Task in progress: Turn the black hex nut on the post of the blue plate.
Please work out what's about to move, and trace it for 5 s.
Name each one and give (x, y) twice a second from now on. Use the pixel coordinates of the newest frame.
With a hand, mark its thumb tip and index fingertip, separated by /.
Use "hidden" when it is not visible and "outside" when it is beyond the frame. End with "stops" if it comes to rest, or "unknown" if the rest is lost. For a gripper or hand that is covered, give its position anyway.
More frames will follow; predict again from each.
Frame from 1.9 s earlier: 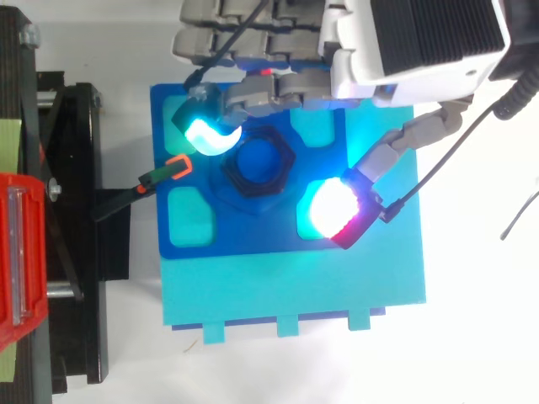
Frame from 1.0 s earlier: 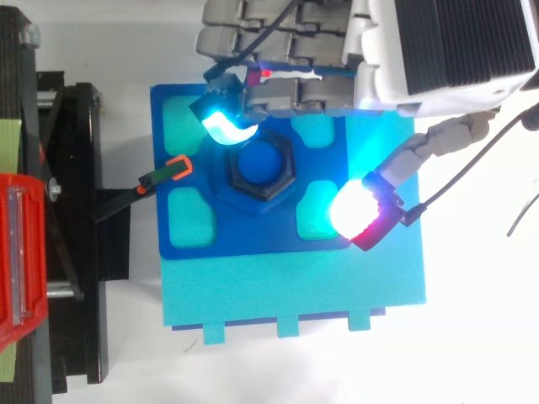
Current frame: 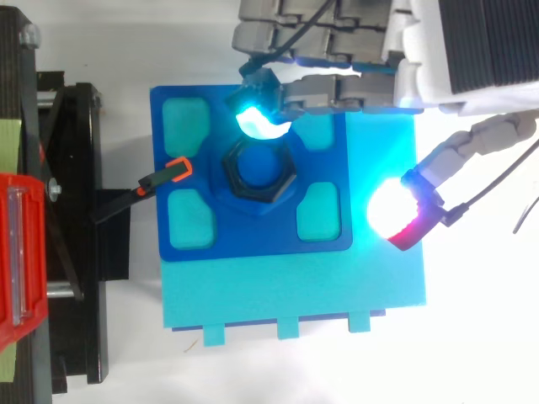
five-fingered robot hand: (382, 221)/(251, 125) (405, 226)/(284, 130) (384, 234)/(264, 149) (334, 245)/(208, 176) (283, 256)/(152, 204) (285, 241)/(160, 190) (286, 226)/(169, 177) (288, 216)/(175, 168) (291, 214)/(178, 167) (295, 210)/(183, 165) (301, 215)/(187, 157)

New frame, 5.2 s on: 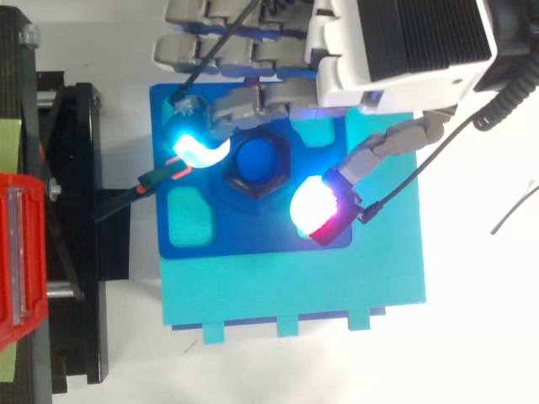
five-fingered robot hand: (305, 219)/(189, 152) (318, 215)/(196, 144) (331, 212)/(204, 135) (344, 209)/(213, 128) (359, 212)/(227, 124) (379, 216)/(247, 125) (396, 212)/(273, 123) (414, 209)/(299, 121) (428, 204)/(314, 117) (436, 199)/(312, 112) (389, 215)/(254, 156)

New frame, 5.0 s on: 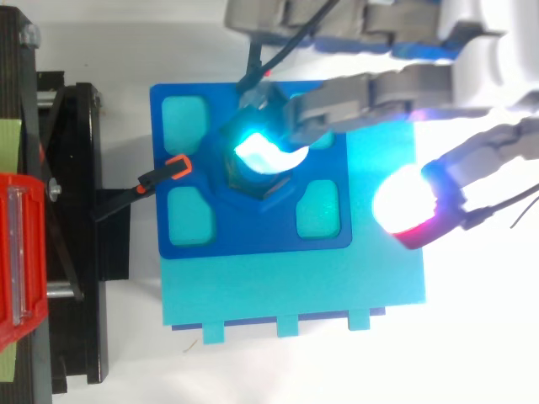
five-fingered robot hand: (389, 215)/(254, 156) (319, 241)/(193, 194) (299, 237)/(179, 194) (291, 226)/(177, 185) (285, 222)/(174, 181) (283, 221)/(172, 178) (289, 216)/(181, 171) (291, 214)/(184, 164) (302, 221)/(189, 155) (312, 220)/(197, 144) (324, 215)/(205, 134)

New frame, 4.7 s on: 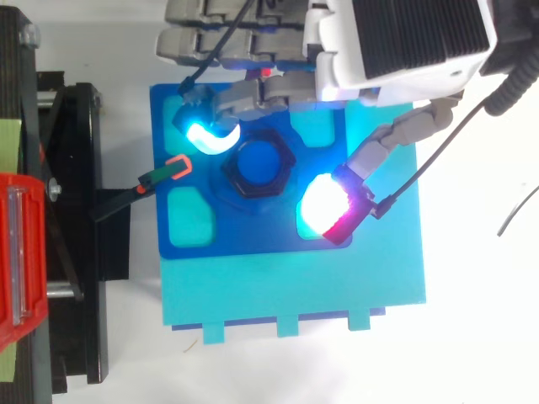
five-fingered robot hand: (316, 217)/(200, 140) (329, 213)/(209, 130) (350, 207)/(229, 120) (367, 206)/(248, 119) (385, 207)/(266, 120) (407, 208)/(288, 119) (417, 211)/(295, 124) (388, 220)/(248, 126) (344, 233)/(205, 157) (323, 229)/(193, 163) (316, 217)/(193, 154)

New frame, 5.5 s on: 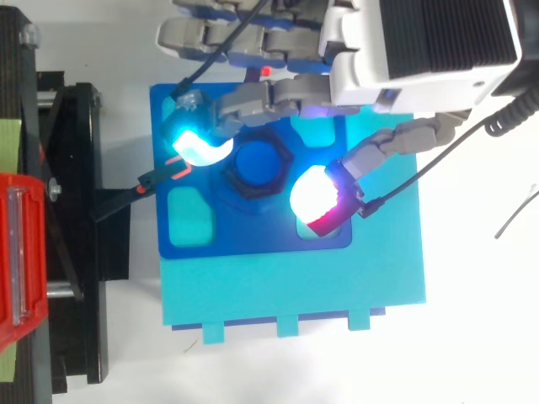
five-fingered robot hand: (305, 209)/(189, 151) (301, 209)/(184, 153) (297, 209)/(180, 156) (293, 210)/(175, 159) (291, 212)/(172, 159) (292, 210)/(172, 152) (293, 208)/(176, 147) (295, 206)/(182, 148) (297, 204)/(187, 147) (300, 203)/(189, 146) (305, 204)/(193, 143)

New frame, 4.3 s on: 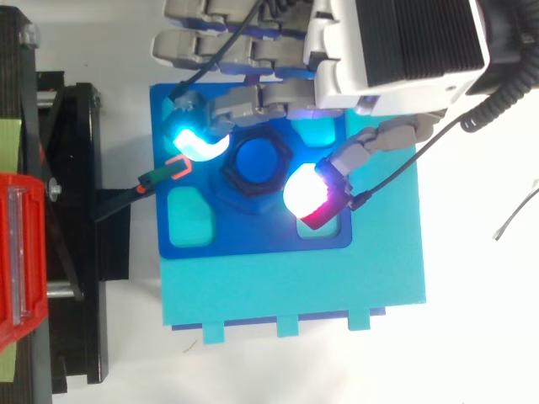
five-fingered robot hand: (297, 203)/(188, 146) (303, 204)/(192, 144) (309, 205)/(196, 142) (319, 200)/(206, 134) (331, 189)/(222, 121) (340, 185)/(235, 116) (355, 185)/(250, 117) (368, 190)/(264, 121) (378, 200)/(275, 129) (393, 212)/(293, 138) (422, 227)/(318, 141)

